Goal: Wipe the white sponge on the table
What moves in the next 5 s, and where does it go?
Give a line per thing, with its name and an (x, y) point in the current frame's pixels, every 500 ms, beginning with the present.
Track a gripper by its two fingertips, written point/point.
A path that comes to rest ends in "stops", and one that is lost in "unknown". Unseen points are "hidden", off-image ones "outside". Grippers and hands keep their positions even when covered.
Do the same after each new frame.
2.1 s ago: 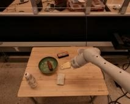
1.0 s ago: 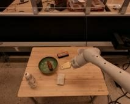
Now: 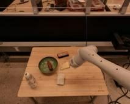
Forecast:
white sponge: (61, 79) (61, 79) (61, 79) (61, 79) (62, 79) (67, 81) (75, 81) (79, 76) (73, 73) (66, 75) (67, 80)
robot's right gripper: (73, 68)/(61, 69) (69, 69)/(57, 73) (66, 73)/(53, 77) (66, 74)/(55, 77) (63, 75)/(60, 76) (65, 76)/(61, 77) (74, 77)/(71, 77) (81, 71)/(78, 71) (73, 69)/(70, 69) (64, 70)/(61, 71) (63, 77)/(60, 77)

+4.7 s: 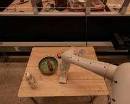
white sponge: (63, 77) (69, 81) (74, 83) (76, 77) (66, 76) (59, 78) (63, 85) (70, 85) (74, 77) (70, 78) (63, 80)
robot's right gripper: (63, 74)/(59, 74) (66, 79)/(63, 79) (74, 78)/(71, 78) (77, 72)/(74, 72) (67, 69)/(64, 69) (57, 74)/(54, 74) (61, 81)/(58, 83) (72, 81)/(68, 82) (76, 73)/(72, 73) (69, 68)/(65, 68) (58, 73)/(54, 74)

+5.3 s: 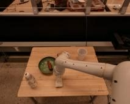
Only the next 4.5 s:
white sponge: (59, 82) (66, 80) (74, 79) (73, 71) (64, 73) (62, 81) (70, 86) (77, 80) (74, 73) (66, 73)
robot's right gripper: (58, 77)/(54, 78) (67, 81)/(63, 82) (74, 76)/(71, 77) (73, 67)/(70, 67) (63, 71)/(60, 71) (60, 78)/(57, 79) (70, 82)/(67, 83) (77, 75)/(74, 75) (74, 69)/(71, 69) (66, 70)/(63, 70)

